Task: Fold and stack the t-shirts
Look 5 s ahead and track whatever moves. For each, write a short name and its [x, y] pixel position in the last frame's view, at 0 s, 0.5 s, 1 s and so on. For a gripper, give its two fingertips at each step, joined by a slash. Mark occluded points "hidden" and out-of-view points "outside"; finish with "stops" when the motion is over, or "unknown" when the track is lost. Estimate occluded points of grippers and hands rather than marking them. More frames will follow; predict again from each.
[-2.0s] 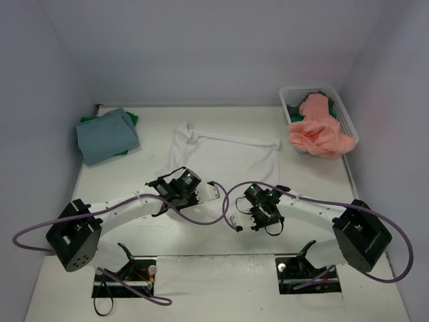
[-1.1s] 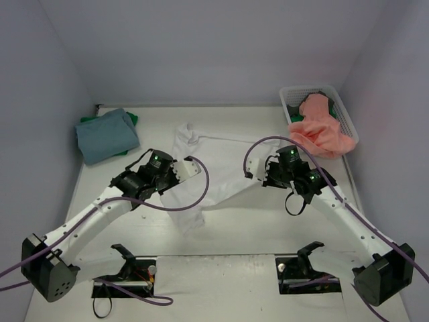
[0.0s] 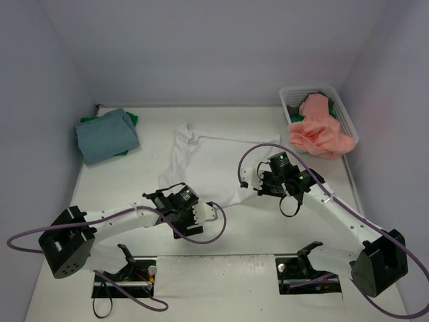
white t-shirt: [216, 171] [216, 171] [216, 171] [216, 171] [217, 168] [219, 161] [211, 164] [208, 165] [206, 154] [204, 143] [202, 132]
robot's left gripper: [182, 215]/[185, 232] [187, 220]/[189, 233] [188, 223]/[189, 238] [193, 223]/[193, 228] [186, 216]/[186, 216] [167, 175]/[167, 175] [139, 148]/[139, 148] [122, 121]/[122, 121] [109, 106]/[109, 106] [130, 92]/[130, 92] [118, 78]/[118, 78]
robot's right gripper: [268, 188]/[268, 188] [267, 190]/[267, 190] [268, 189]/[268, 189] [268, 191]/[268, 191] [269, 191]/[269, 191] [266, 179]/[266, 179] [272, 153]/[272, 153] [283, 132]/[283, 132] [290, 128]/[290, 128] [281, 113]/[281, 113] [295, 114]/[295, 114]

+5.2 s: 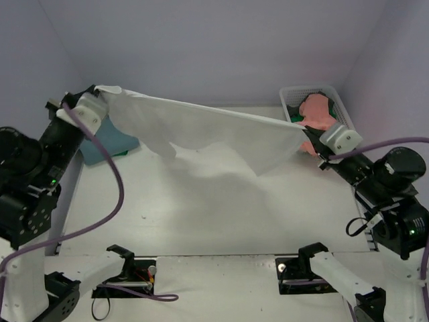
white t-shirt: [201, 127] [202, 174] [209, 207] [206, 192] [204, 184] [202, 177] [201, 174] [203, 174] [212, 174] [217, 175] [217, 175]
robot's left gripper: [99, 86]/[99, 86] [105, 113]/[105, 113] [165, 142]/[165, 142] [176, 131]/[176, 131] [176, 120]/[176, 120] [171, 110]/[171, 110] [163, 104]/[179, 117] [159, 133]/[174, 145] [155, 133]/[171, 145] [158, 136]/[173, 148] [171, 121]/[180, 128]
robot's right gripper: [303, 124]/[303, 124] [298, 132]/[298, 132] [270, 151]/[270, 151] [267, 150]/[267, 150] [269, 142]/[269, 142] [269, 141]/[277, 135] [252, 154]/[255, 152] [254, 168]/[255, 167] [274, 173]/[275, 172] [280, 175]/[280, 175] [264, 173]/[264, 173]

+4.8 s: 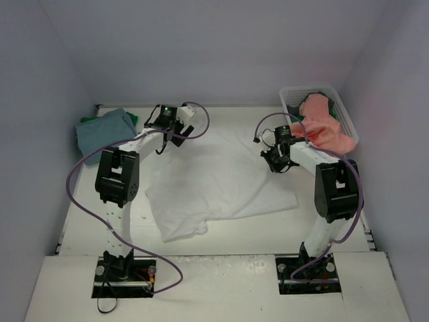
robot's left gripper: [165, 127]/[179, 138] [182, 130]/[182, 130] [187, 144]/[187, 144] [182, 141]/[182, 141] [179, 136]/[179, 136] [168, 128]/[168, 128] [158, 125]/[158, 125] [162, 127]/[162, 127] [156, 134]/[156, 134] [174, 180]/[174, 180] [175, 203]/[175, 203]
robot's right gripper: [272, 172]/[272, 172] [261, 172]/[261, 172] [262, 172]/[262, 172] [262, 172]/[262, 172] [262, 172]/[262, 172] [264, 174]/[264, 174] [267, 175]/[267, 175] [266, 175]/[266, 175] [272, 174]/[276, 169] [275, 200]/[277, 192] [287, 209]/[287, 199]

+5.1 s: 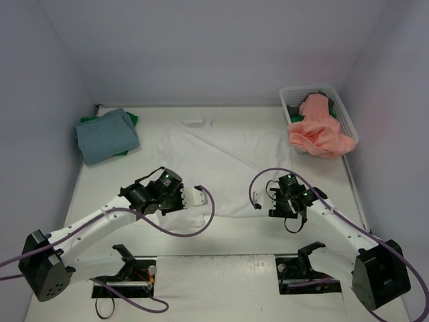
robot's left gripper: [176, 203]/[176, 203] [179, 216]/[179, 216] [179, 224]/[179, 226] [176, 223]/[176, 226] [176, 222]/[176, 225] [176, 220]/[176, 228] [175, 220]/[177, 232] [182, 224]/[182, 224] [175, 217]/[175, 217] [165, 202]/[165, 202] [170, 193]/[170, 193]
robot's right gripper: [287, 211]/[288, 201] [290, 217]/[290, 207] [289, 216]/[289, 213] [288, 216]/[289, 212] [287, 217]/[288, 211] [286, 214]/[286, 214] [286, 214]/[286, 214] [285, 213]/[285, 213] [282, 210]/[282, 210] [281, 201]/[281, 201] [287, 185]/[287, 185]

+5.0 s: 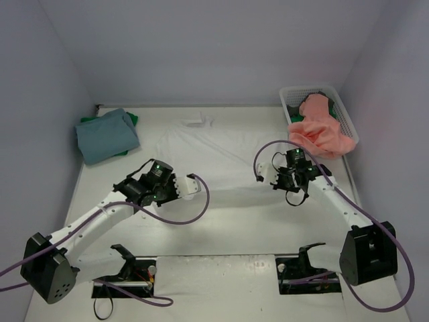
white t-shirt: [219, 166] [219, 162] [220, 160] [220, 160] [221, 158] [222, 156] [223, 155] [223, 155] [223, 156] [223, 162] [222, 168]
robot's left gripper: [169, 193]/[169, 193] [171, 178]/[171, 178] [173, 169]/[173, 169] [175, 167]/[176, 170] [177, 161]/[178, 163] [177, 162]/[178, 165] [176, 162]/[177, 164] [180, 170]/[182, 172] [183, 178]/[184, 180] [178, 182]/[179, 184] [160, 199]/[160, 201]
robot's right gripper: [287, 185]/[287, 185] [288, 179]/[288, 179] [285, 173]/[285, 173] [283, 171]/[283, 171] [283, 169]/[283, 169] [286, 156]/[289, 151] [286, 151]/[289, 148] [275, 167]/[275, 167] [271, 167]/[271, 167] [270, 178]/[270, 178] [266, 196]/[266, 196]

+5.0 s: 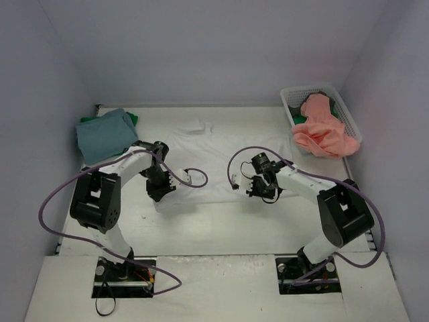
white t-shirt: [222, 168] [222, 168] [221, 171] [221, 174] [220, 176] stops
robot's left gripper: [159, 201]/[159, 202] [170, 165]/[170, 165] [182, 161]/[182, 161] [180, 167]/[180, 167] [172, 176]/[172, 176] [174, 145]/[178, 149] [179, 142]/[182, 145] [179, 142]/[182, 145] [180, 141]/[183, 144] [180, 134]/[186, 141] [185, 138]/[192, 145]
robot's right gripper: [265, 198]/[265, 198] [261, 167]/[261, 167] [263, 162]/[263, 162] [264, 166]/[264, 166] [265, 172]/[266, 172] [262, 160]/[266, 154] [274, 150]/[279, 145] [281, 149]/[286, 143] [281, 149]/[285, 144] [281, 149]/[283, 147] [281, 149]/[281, 149]

